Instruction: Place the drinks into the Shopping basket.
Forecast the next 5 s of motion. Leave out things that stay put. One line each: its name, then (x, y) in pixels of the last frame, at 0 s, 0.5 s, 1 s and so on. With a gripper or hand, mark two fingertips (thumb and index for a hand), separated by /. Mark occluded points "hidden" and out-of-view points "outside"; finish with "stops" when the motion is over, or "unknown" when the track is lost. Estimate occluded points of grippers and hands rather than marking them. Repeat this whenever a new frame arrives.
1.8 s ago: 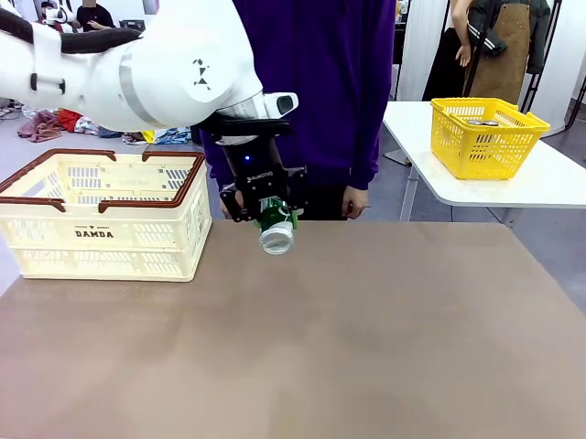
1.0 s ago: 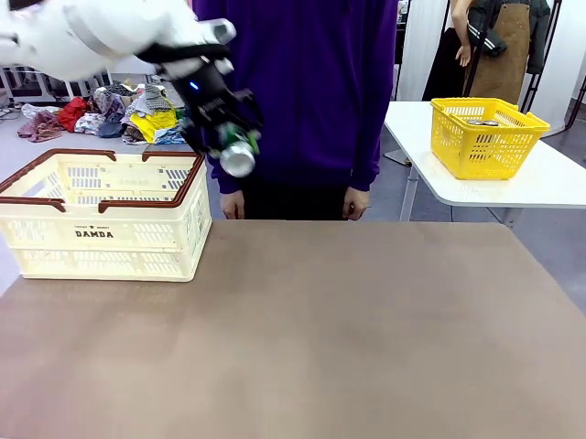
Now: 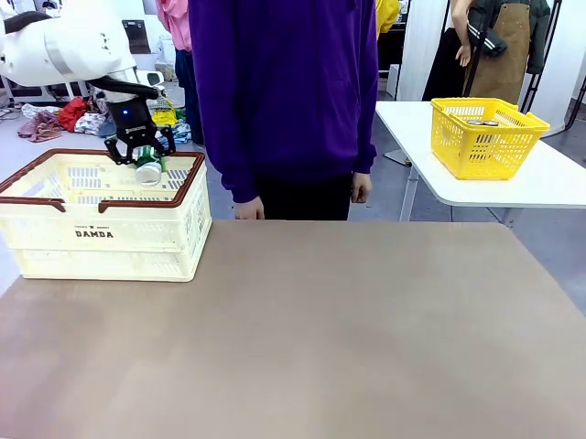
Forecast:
green drink can: (148, 166) (146, 171) (144, 176) (142, 182) (144, 191) (146, 200) (155, 233) (154, 234) (152, 234) (156, 234) hidden
human hand on the left: (262, 219)/(254, 222) (254, 217)/(246, 221) (246, 216)/(239, 219) (240, 215)/(233, 218) (240, 216)/(233, 219) (240, 217)/(233, 219) (240, 217)/(234, 219) (241, 217)/(234, 219) (248, 217)/(240, 220) (257, 218)/(249, 220) (295, 219)/(288, 224)
human hand on the right: (354, 200)/(360, 202) (351, 203)/(357, 205) (348, 206)/(355, 209) (346, 209)/(352, 212) (346, 210)/(352, 213) (345, 211)/(352, 214) (345, 212)/(351, 215) (346, 212)/(353, 215) (350, 208)/(356, 212) (356, 202)/(362, 205) (359, 186)/(363, 187)
robot's left gripper: (170, 166)/(148, 170) (159, 159)/(137, 163) (162, 170)/(140, 174) (164, 186)/(143, 188) (165, 206)/(145, 208) (164, 208)/(143, 209) (172, 208)/(143, 210) (176, 203)/(140, 206) (173, 176)/(138, 184) (96, 98)/(81, 133) outside

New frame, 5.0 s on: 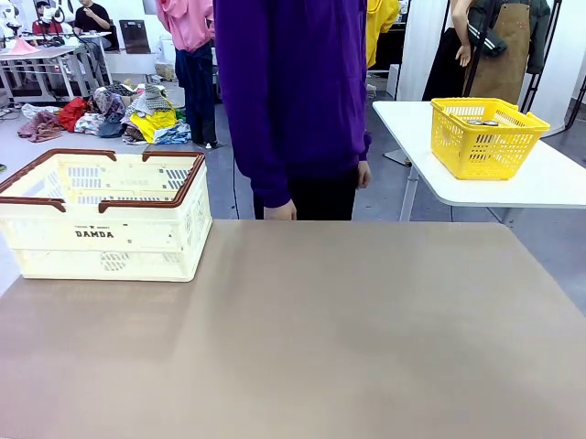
blue Pocari Sweat can: (472, 139) (472, 139) (472, 136) (460, 120) (409, 131) (294, 266) (292, 279) stops
human hand on the left: (295, 219)/(288, 224) (304, 218)/(298, 223) (300, 218)/(294, 224) (284, 218)/(277, 223) (253, 215)/(245, 218) (234, 201)/(228, 204) (232, 201)/(226, 205) (244, 208)/(238, 211) (255, 213)/(249, 217) stops
human hand on the right: (359, 186)/(363, 187) (448, 100)/(458, 94) (466, 120)/(479, 118) (450, 109)/(472, 108) (396, 117)/(425, 125) (288, 235)/(302, 264) (300, 245)/(325, 272) (336, 224)/(352, 238) (365, 203)/(368, 206) (361, 205)/(365, 207) (357, 206)/(361, 209)
robot's left gripper: outside outside/(8, 155) outside/(6, 155) outside/(6, 155) outside/(15, 152) (75, 96)/(75, 138) (62, 102)/(65, 145) (62, 99)/(64, 142) (78, 81)/(71, 126) (173, 119)/(134, 142) (279, 196)/(230, 194)

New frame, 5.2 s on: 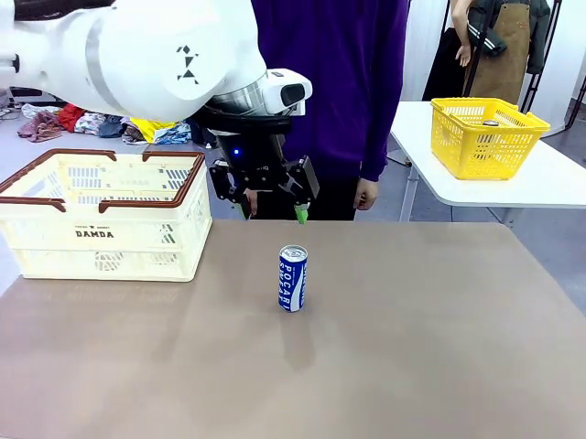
blue Pocari Sweat can: (488, 140) (488, 140) (488, 140) (494, 119) (480, 106) (407, 165) (383, 187) (374, 232) (371, 299) (372, 311) (373, 311)
human hand on the left: (255, 212)/(250, 216) (258, 209)/(252, 213) (261, 205)/(255, 210) (261, 208)/(254, 212) (255, 216)/(247, 219) (249, 213)/(242, 217) (245, 213)/(238, 216) (240, 210)/(233, 213) (237, 203)/(230, 206) (238, 205)/(231, 208) (244, 213)/(237, 217)
human hand on the right: (355, 207)/(360, 209) (403, 175)/(413, 177) (452, 144)/(467, 145) (487, 108)/(506, 104) (470, 96)/(496, 91) (396, 152)/(419, 158) (373, 170)/(393, 180) (365, 207)/(384, 224) (361, 269)/(380, 295) (378, 246)/(393, 260) (383, 203)/(390, 205)
robot's left gripper: (299, 215)/(249, 210) (295, 207)/(246, 203) (309, 234)/(258, 231) (322, 231)/(273, 229) (321, 251)/(275, 248) (311, 266)/(267, 261) (290, 207)/(244, 214) (126, 163)/(97, 191) (83, 179)/(69, 218) (205, 176)/(167, 203) (193, 175)/(150, 197)

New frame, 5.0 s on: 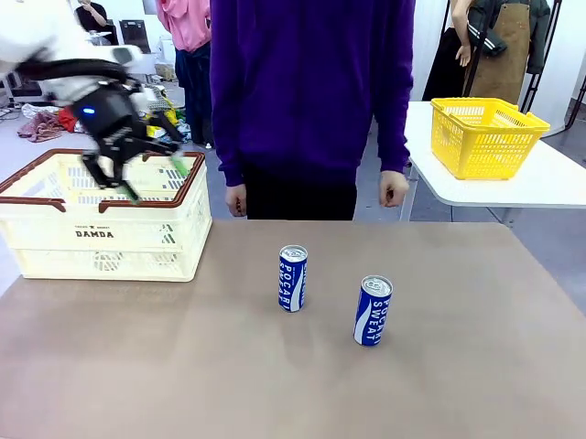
blue Pocari Sweat can: (292, 279) (292, 279) (292, 279) (292, 279) (292, 279) (292, 279) (292, 279) (292, 279) (288, 274) (262, 254) (235, 233)
human hand on the left: (244, 213)/(237, 217) (252, 209)/(246, 211) (251, 205)/(245, 209) (255, 207)/(248, 211) (250, 210)/(244, 214) (245, 212)/(238, 215) (243, 214)/(236, 217) stops
human hand on the right: (383, 203)/(390, 205) (362, 210)/(369, 213) (354, 214)/(360, 218) (353, 213)/(359, 217) (355, 212)/(362, 215) (346, 213)/(353, 217) (342, 215)/(348, 219) stops
robot's left gripper: (193, 175)/(150, 197) (206, 181)/(157, 201) (296, 216)/(244, 220) (320, 241)/(273, 242) (319, 248)/(274, 249) (312, 261)/(268, 261) (312, 270)/(270, 270) (307, 275)/(281, 275) (307, 274)/(281, 273) (295, 216)/(265, 217) (250, 227)/(218, 225)

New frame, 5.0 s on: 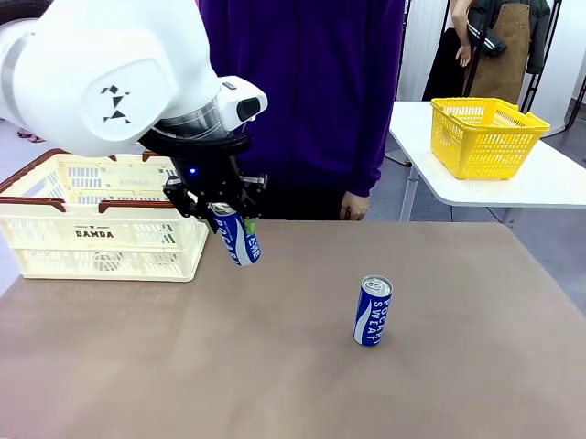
blue Pocari Sweat can: (235, 233) (227, 208) (188, 158) (155, 150) (141, 183) (136, 213) (136, 224) (137, 229) hidden hidden hidden
robot's left gripper: (250, 227)/(218, 225) (260, 222)/(229, 221) (198, 144)/(169, 146) (164, 119)/(138, 124) (147, 170)/(122, 174) (150, 203)/(126, 208) (149, 213)/(125, 217) (151, 212)/(122, 216) (160, 192)/(120, 199) (145, 108)/(99, 125) (34, 62)/(6, 100)

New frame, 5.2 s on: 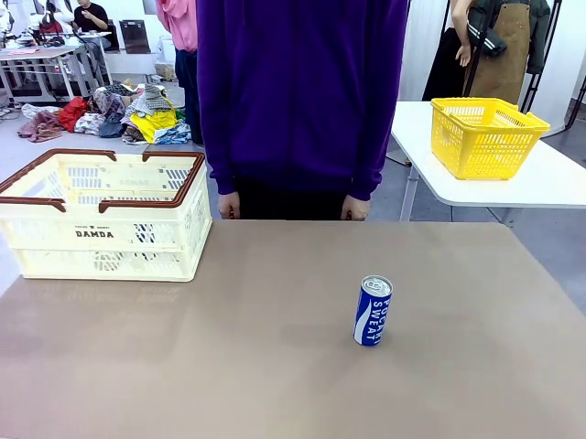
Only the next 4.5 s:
robot's left gripper: outside outside/(11, 181) outside outside outside outside (127, 120)/(110, 163) (295, 194)/(247, 220) (292, 188)/(243, 216) (409, 202)/(342, 225)

